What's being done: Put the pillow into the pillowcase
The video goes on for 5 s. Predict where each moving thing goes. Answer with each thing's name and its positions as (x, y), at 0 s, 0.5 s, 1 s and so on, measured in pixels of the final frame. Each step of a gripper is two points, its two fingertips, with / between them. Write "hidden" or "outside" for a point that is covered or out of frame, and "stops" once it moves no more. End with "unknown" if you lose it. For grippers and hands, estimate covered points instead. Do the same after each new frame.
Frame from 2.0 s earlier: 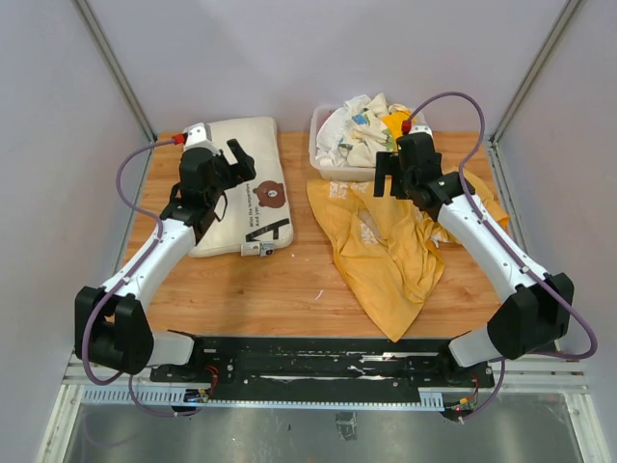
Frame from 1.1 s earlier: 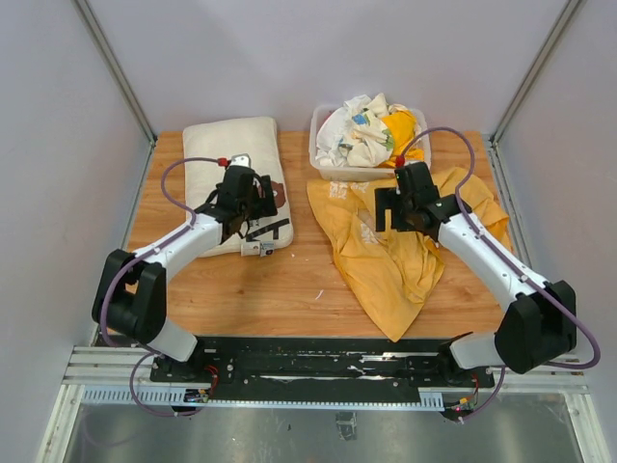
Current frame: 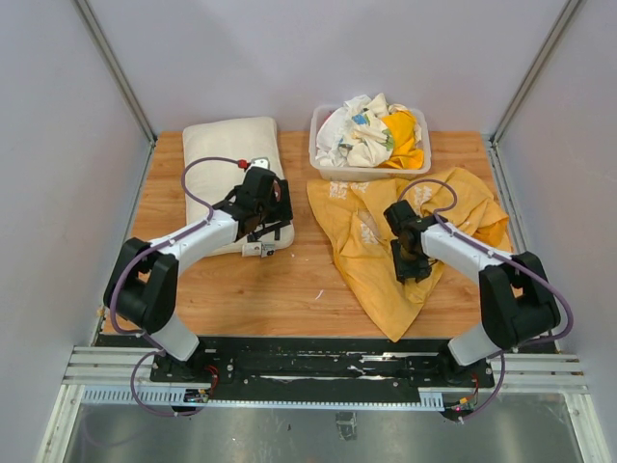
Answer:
white pillow with bear print: (237, 186) (237, 186) (237, 186) (237, 186) (237, 186) (237, 186) (239, 187) (259, 194) (281, 197) (290, 202) (290, 202)
robot's left gripper: (260, 213)/(289, 210) (259, 213)/(288, 210) (260, 214)/(289, 210) (248, 213)/(280, 209) (231, 215)/(264, 209) (251, 228)/(282, 233) (267, 232)/(267, 232) (299, 223)/(299, 223) (331, 221)/(331, 222) (327, 218)/(349, 221) (260, 248)/(292, 244)
robot's right gripper: (405, 281)/(416, 280) (411, 282)/(412, 282) (410, 251)/(410, 251) (398, 238)/(399, 238) (395, 231)/(395, 231) (396, 240)/(397, 240) stops

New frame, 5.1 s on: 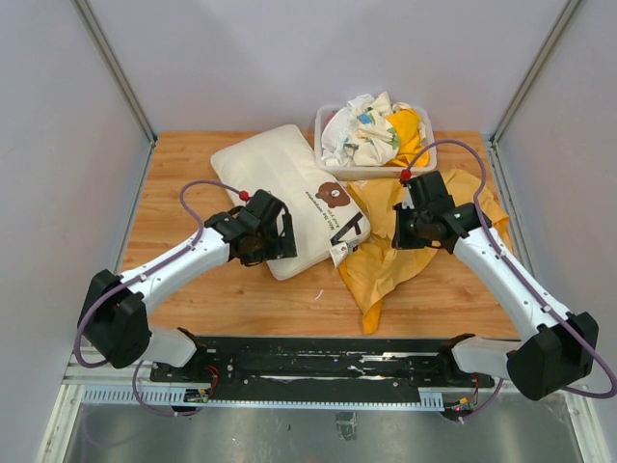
white pillow with bear print: (290, 202) (290, 202) (290, 200) (294, 200) (299, 200) (303, 204) (310, 206) (320, 208) (322, 206) (315, 199) (319, 208)
yellow pillowcase: (402, 229) (406, 225) (407, 226) (408, 225) (411, 224) (423, 223) (431, 226) (436, 225) (434, 223) (430, 225) (428, 225)
robot's left gripper: (261, 258)/(293, 253) (261, 274)/(290, 262) (295, 259)/(295, 258) (313, 232)/(313, 232) (334, 250)/(335, 250) (358, 248)/(358, 247) (368, 239)/(368, 239) (385, 231)/(385, 231) (387, 215)/(387, 215) (369, 208)/(369, 208) (385, 226)/(385, 226)
robot's right gripper: (394, 244)/(394, 244) (401, 230)/(401, 230) (401, 235)/(401, 235) (395, 236)/(396, 236) (390, 225)/(391, 225) (379, 235)/(379, 235) (379, 256)/(379, 256) (376, 254)/(376, 254) (374, 251)/(375, 251) (367, 244)/(367, 244) (363, 251)/(364, 251)

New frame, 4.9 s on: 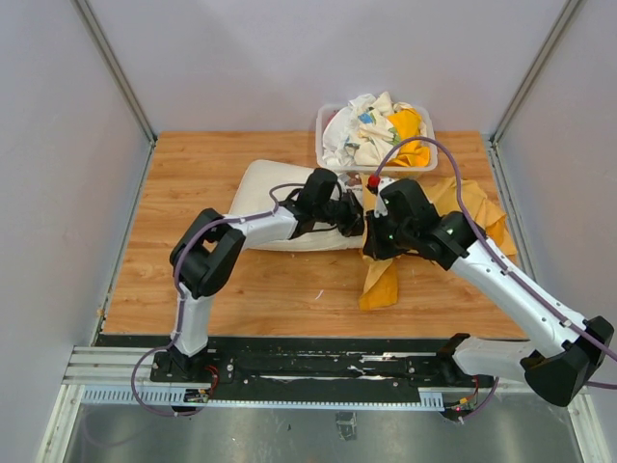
robot's left gripper: (381, 229)/(381, 229) (381, 241)/(385, 236) (337, 211)/(349, 201) (266, 230)/(282, 217) (264, 229)/(282, 217) (309, 264)/(329, 250) (319, 266)/(337, 246) (332, 244)/(332, 244) (326, 213)/(326, 213) (334, 235)/(334, 235) (336, 247)/(337, 247)
robot's right gripper: (364, 251)/(364, 251) (368, 265)/(369, 265) (370, 270)/(371, 270) (374, 272)/(375, 272) (371, 270)/(372, 270) (369, 263)/(370, 263) (374, 267)/(375, 267) (371, 268)/(371, 268) (345, 245)/(345, 245) (344, 252)/(344, 251) (353, 284)/(357, 282)

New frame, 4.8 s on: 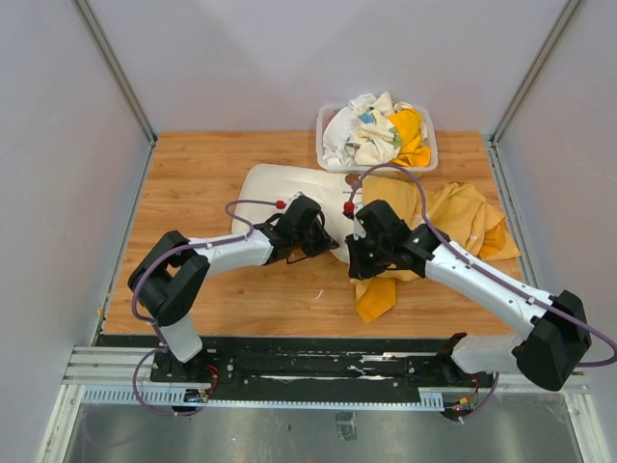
white pillow with bear print: (319, 216) (321, 217) (320, 218) (320, 218) (320, 218) (320, 218) (320, 220) (319, 228) (319, 236) (321, 240) (321, 242)
yellow pillowcase: (424, 233) (426, 234) (426, 236) (426, 236) (426, 236) (426, 236) (426, 237) (425, 240) (425, 244) (422, 245) (417, 246)
robot's left gripper: (336, 244)/(336, 244) (339, 249)/(339, 249) (339, 251)/(340, 251) (327, 246)/(342, 240) (293, 188)/(312, 181) (292, 162)/(313, 160) (304, 163)/(323, 168) (301, 188)/(316, 193) (311, 196)/(311, 196) (319, 198)/(319, 198) (319, 196)/(319, 196)
robot's right gripper: (349, 275)/(351, 274) (361, 248)/(378, 243) (370, 202)/(383, 199) (361, 195)/(376, 192) (359, 191)/(371, 189) (367, 185)/(372, 184) (366, 189)/(367, 188) (355, 198)/(356, 198) (353, 200)/(354, 199) (335, 193)/(335, 193) (323, 190)/(323, 190)

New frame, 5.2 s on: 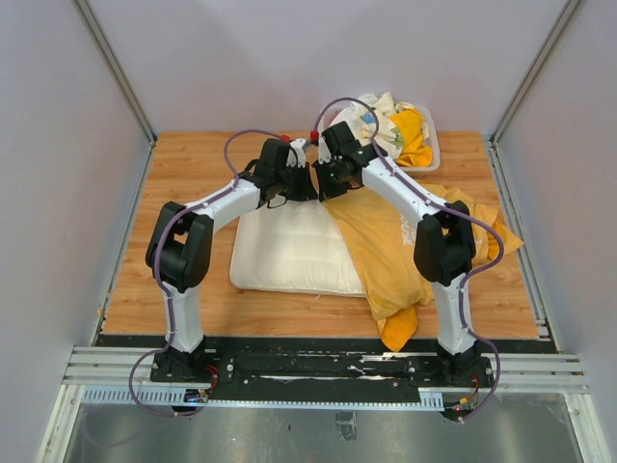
white pillow with bear print: (321, 242) (317, 233) (317, 230) (315, 232) (315, 232) (315, 232) (317, 230) (319, 225) (320, 221) (320, 214) (321, 213)
yellow pillowcase: (415, 246) (407, 241) (401, 240) stops
robot's left gripper: (317, 195)/(317, 195) (312, 184)/(312, 184) (312, 173)/(312, 173) (303, 180)/(312, 180) (276, 194)/(290, 193) (276, 268)/(294, 262) (276, 276)/(296, 261) (281, 256)/(282, 256) (284, 251)/(284, 251) (290, 211)/(290, 211) (293, 199)/(293, 199)
robot's right gripper: (319, 200)/(320, 200) (310, 190)/(311, 190) (307, 189)/(308, 188) (310, 207)/(325, 203) (338, 216)/(358, 210) (342, 269)/(364, 258) (339, 285)/(360, 273) (342, 297)/(360, 285) (341, 276)/(341, 276) (315, 241)/(316, 241) (319, 209)/(319, 209)

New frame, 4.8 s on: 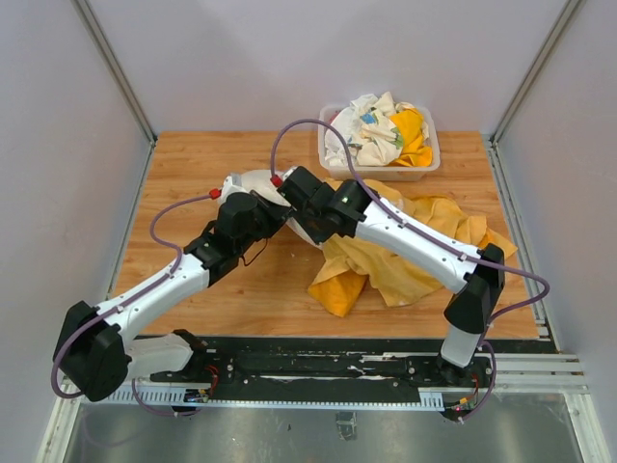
white pillow with bear print: (319, 213) (326, 211) (334, 216) (339, 219) (339, 221) (339, 222) (339, 222) (339, 220) (330, 218) (328, 222) (335, 226)
robot's left gripper: (292, 209)/(292, 208) (298, 194)/(298, 194) (300, 227)/(300, 227) (304, 231)/(305, 230) (268, 242)/(285, 227) (243, 277)/(262, 254) (256, 257)/(271, 235) (269, 233)/(269, 233) (268, 199)/(268, 199) (273, 212)/(273, 212) (287, 217)/(287, 216)
robot's right gripper: (319, 231)/(319, 231) (311, 217)/(311, 217) (306, 247)/(307, 247) (306, 249)/(307, 249) (312, 259)/(313, 258) (311, 258)/(312, 258) (310, 257)/(311, 257) (308, 256)/(309, 255) (293, 229)/(294, 229) (290, 223)/(290, 223) (285, 220)/(286, 219)

